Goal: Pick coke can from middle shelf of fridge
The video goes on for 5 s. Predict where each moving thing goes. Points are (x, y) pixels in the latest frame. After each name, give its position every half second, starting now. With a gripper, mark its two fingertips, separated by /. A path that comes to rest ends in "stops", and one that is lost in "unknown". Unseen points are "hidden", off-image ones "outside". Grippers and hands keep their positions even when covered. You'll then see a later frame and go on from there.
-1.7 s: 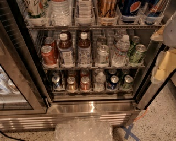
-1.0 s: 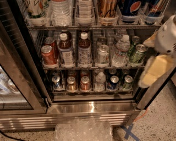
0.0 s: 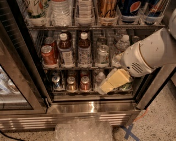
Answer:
robot gripper with yellow fingers: (98, 91)/(115, 58) (80, 86)/(100, 57) (61, 82)/(85, 56) (44, 71)/(73, 46) (36, 71)/(67, 47) (9, 86)/(49, 64) (0, 100)/(43, 78) (0, 106)/(42, 87) (0, 97)/(40, 84) (0, 89)/(40, 83) (2, 86)/(49, 82)

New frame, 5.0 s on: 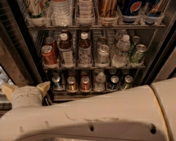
robot gripper with yellow fingers: (2, 86)/(49, 82) (11, 78)/(57, 79) (15, 75)/(61, 77) (19, 73)/(61, 75) (26, 71)/(60, 73) (33, 70)/(58, 72) (35, 67)/(57, 69) (36, 64)/(57, 65) (40, 59)/(59, 60) (39, 57)/(59, 57) (39, 55)/(58, 54)

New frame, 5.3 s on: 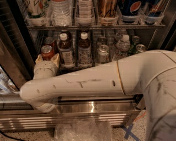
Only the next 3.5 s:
red coke can: (49, 55) (49, 55) (49, 55) (49, 54) (49, 51) (44, 45) (39, 46) (36, 49)
red coke can: (51, 47) (51, 47) (51, 47) (51, 47) (51, 47) (51, 50) (49, 55) (49, 55)
robot gripper with yellow fingers: (40, 55)/(58, 54) (40, 54)/(57, 53) (40, 54)/(57, 52) (40, 53)/(57, 51) (40, 50)/(57, 48) (34, 44)/(53, 41) (28, 44)/(48, 42) (24, 48)/(47, 43)

